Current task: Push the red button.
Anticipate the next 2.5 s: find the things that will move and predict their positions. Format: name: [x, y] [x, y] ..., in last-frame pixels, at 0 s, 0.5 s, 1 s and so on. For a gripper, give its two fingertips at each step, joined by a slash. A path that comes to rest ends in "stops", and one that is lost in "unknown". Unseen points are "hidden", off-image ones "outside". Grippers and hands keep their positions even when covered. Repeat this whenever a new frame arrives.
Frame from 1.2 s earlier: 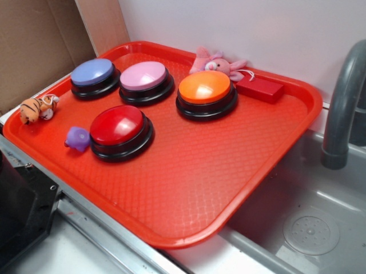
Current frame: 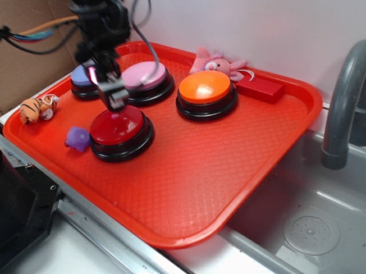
robot's right gripper: [107, 90]/[122, 110] [132, 113]/[145, 139] [108, 93]/[122, 120] [84, 67]/[100, 93] [79, 65]/[95, 91] [68, 59]/[84, 83]

